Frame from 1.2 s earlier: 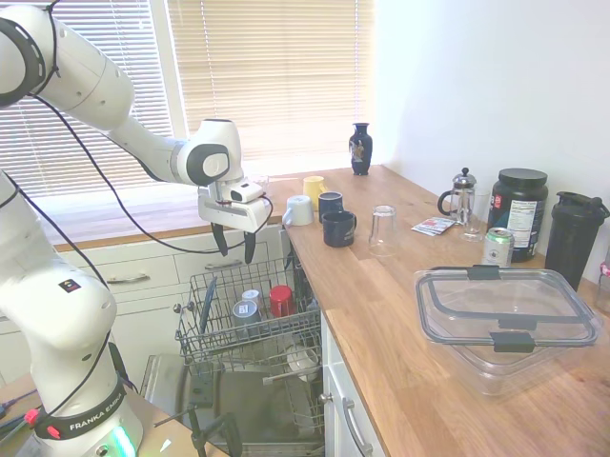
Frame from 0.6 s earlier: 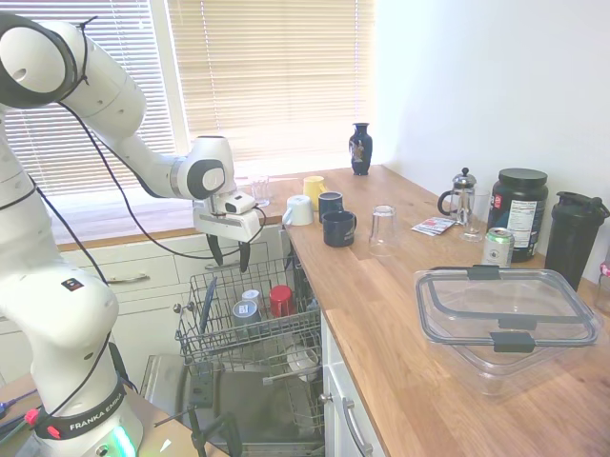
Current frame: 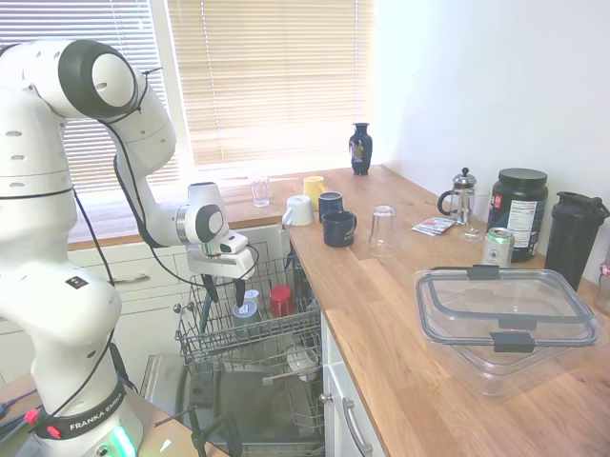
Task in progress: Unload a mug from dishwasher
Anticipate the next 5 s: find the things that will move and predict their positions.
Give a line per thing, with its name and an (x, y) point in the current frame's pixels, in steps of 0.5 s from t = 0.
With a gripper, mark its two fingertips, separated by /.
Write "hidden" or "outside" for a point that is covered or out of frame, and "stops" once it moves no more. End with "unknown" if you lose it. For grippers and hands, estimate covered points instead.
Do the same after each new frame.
gripper: (241, 305)/(218, 301) (248, 323)/(223, 321) (255, 324)/(231, 323) (254, 324)/(231, 322) (253, 326)/(230, 324) (257, 334)/(233, 331) (258, 334)/(234, 331) (254, 333)/(232, 332) (248, 336)/(239, 335) (245, 334)/(242, 334) (244, 329)/(242, 329)

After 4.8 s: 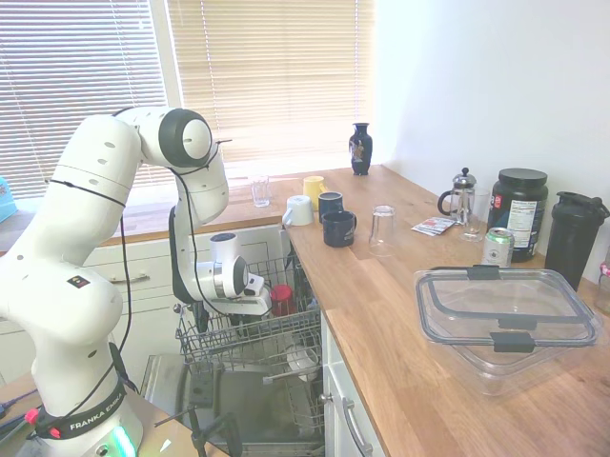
gray-blue mug: (248, 322) (249, 307) (254, 281) (261, 255) (271, 236) (295, 239) (318, 241) (329, 246) (335, 251) stops
gripper: (245, 333)/(242, 332) (245, 319)/(243, 319) (251, 293)/(249, 293) (256, 267)/(254, 267) (263, 246)/(261, 246) (283, 247)/(281, 246) (310, 254)/(308, 253) (323, 263)/(321, 263) (326, 267)/(324, 266) (333, 268)/(322, 264) (331, 249)/(312, 242)

